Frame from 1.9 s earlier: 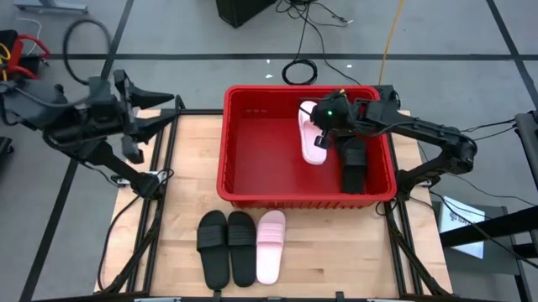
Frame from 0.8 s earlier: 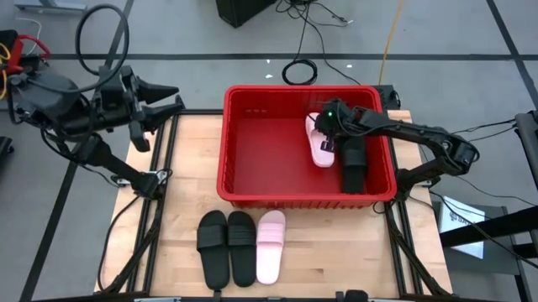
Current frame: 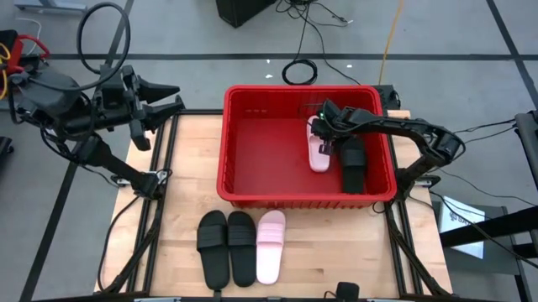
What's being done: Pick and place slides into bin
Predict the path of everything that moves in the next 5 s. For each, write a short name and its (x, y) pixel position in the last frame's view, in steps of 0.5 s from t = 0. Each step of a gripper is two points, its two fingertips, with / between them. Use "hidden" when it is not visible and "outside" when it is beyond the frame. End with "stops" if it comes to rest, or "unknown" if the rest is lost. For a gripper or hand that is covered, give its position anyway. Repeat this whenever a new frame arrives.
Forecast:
robot's left gripper: (180, 90)/(184, 104) (180, 90)/(184, 104) (181, 92)/(185, 107) (181, 92)/(185, 107) (181, 100)/(183, 117) (179, 106)/(179, 125) (181, 110)/(180, 127) (184, 125)/(180, 142) (180, 132)/(175, 149) (182, 132)/(177, 148) (186, 134)/(182, 150)
robot's right gripper: (320, 133)/(320, 133) (321, 133)/(322, 130) (322, 128)/(325, 122) (319, 113)/(324, 109) (312, 96)/(315, 92) (323, 107)/(320, 102) (335, 151)/(328, 142) (330, 200)/(322, 187) (294, 236)/(289, 222) (281, 265)/(279, 253) (266, 271)/(266, 260)

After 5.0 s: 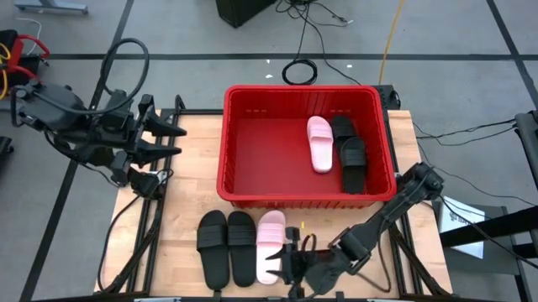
pink slide sandal: (270, 247) (270, 247) (270, 247) (270, 247) (270, 247) (270, 247) (270, 244) (271, 245) (277, 258) (282, 264) (269, 260)
robot's right gripper: (266, 271)/(266, 260) (275, 252)/(275, 244) (273, 252)/(273, 243) (275, 245)/(275, 237) (276, 244)/(276, 236) (272, 243)/(273, 235) (273, 236)/(273, 231) (273, 234)/(273, 234) (276, 241)/(276, 241) (279, 245)/(279, 245) (262, 239)/(262, 239)

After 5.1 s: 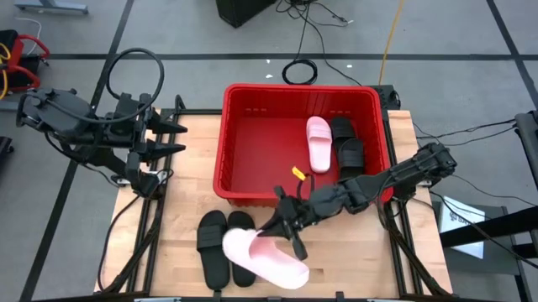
pink slide sandal: (265, 258) (244, 211) (270, 185) (297, 159) (317, 148) (315, 157) (322, 167) (325, 164) (323, 158) (323, 163) (323, 167)
robot's left gripper: (187, 131)/(186, 147) (187, 117)/(188, 134) (175, 86)/(179, 102) (168, 74)/(173, 89) (178, 74)/(182, 87) (178, 71)/(183, 84) (178, 71)/(183, 84) (181, 71)/(186, 83) (191, 75)/(197, 88) stops
robot's right gripper: (258, 234)/(258, 234) (244, 187)/(244, 187) (251, 131)/(251, 131) (301, 112)/(301, 112) (324, 128)/(324, 128) (318, 139)/(318, 139) (322, 151)/(322, 151) (325, 148)/(325, 148) (323, 146)/(323, 146) (325, 149)/(325, 149) (326, 157)/(327, 154)

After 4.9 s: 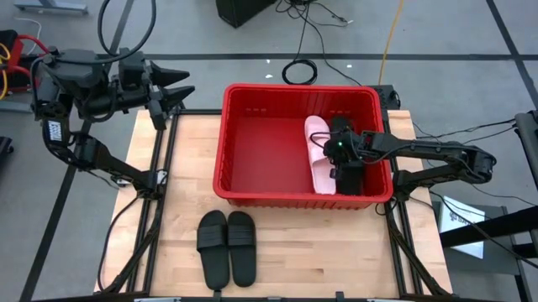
robot's left gripper: (189, 75)/(195, 88) (189, 76)/(195, 88) (191, 80)/(195, 93) (187, 83)/(191, 96) (188, 90)/(189, 105) (183, 121)/(172, 141) (200, 188)/(182, 212) (217, 220)/(204, 245) (232, 231)/(226, 255) (236, 246)/(233, 267) (232, 262)/(228, 280)
robot's right gripper: (326, 156)/(327, 154) (324, 165)/(326, 157) (324, 166)/(327, 156) (315, 132)/(317, 126) (323, 102)/(323, 97) (339, 109)/(332, 102) (337, 133)/(328, 124) (331, 145)/(322, 136) (328, 147)/(320, 138) (320, 151)/(313, 143) (317, 154)/(310, 146)

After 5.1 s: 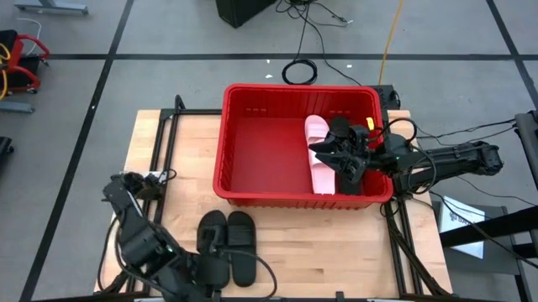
black slide sandal: (214, 249) (214, 249) (213, 247) (213, 243) (213, 240) (214, 239) (213, 249) (207, 260) (208, 265) (214, 250) (229, 205)
robot's left gripper: (231, 264)/(227, 282) (223, 263)/(220, 278) (220, 256)/(218, 270) (217, 242)/(216, 254) (215, 228)/(216, 238) (215, 233)/(215, 234) (211, 233)/(211, 233) (207, 242)/(207, 242) (213, 250)/(213, 250) (221, 231)/(221, 231) (234, 188)/(234, 188)
robot's right gripper: (317, 154)/(310, 146) (314, 156)/(308, 148) (312, 164)/(306, 156) (311, 164)/(306, 157) (311, 163)/(306, 155) (310, 163)/(305, 156) (309, 164)/(305, 157) (308, 165)/(304, 157) (309, 161)/(305, 153) (316, 155)/(311, 146) (333, 139)/(327, 129)

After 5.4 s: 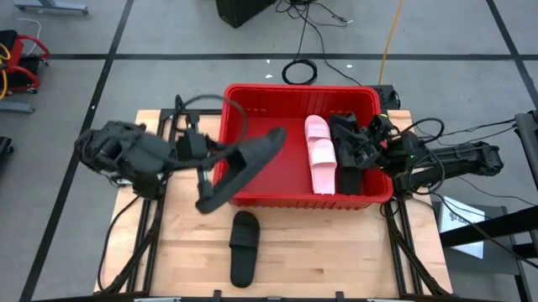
black slide sandal: (241, 169) (240, 117) (258, 112) (277, 123) (287, 133) (291, 138) (292, 139) (286, 143) (282, 146) (287, 145) (291, 144)
robot's left gripper: (238, 148)/(238, 148) (235, 99)/(235, 99) (254, 95)/(254, 95) (275, 107)/(275, 107) (285, 119)/(285, 119) (291, 125)/(291, 125) (291, 126)/(291, 126) (290, 132)/(290, 132) (291, 134)/(291, 134) (294, 131)/(294, 131) (295, 130)/(295, 131)
robot's right gripper: (337, 125)/(332, 116) (338, 105)/(336, 97) (343, 93)/(342, 87) (357, 92)/(360, 85) (367, 92)/(369, 85) stops

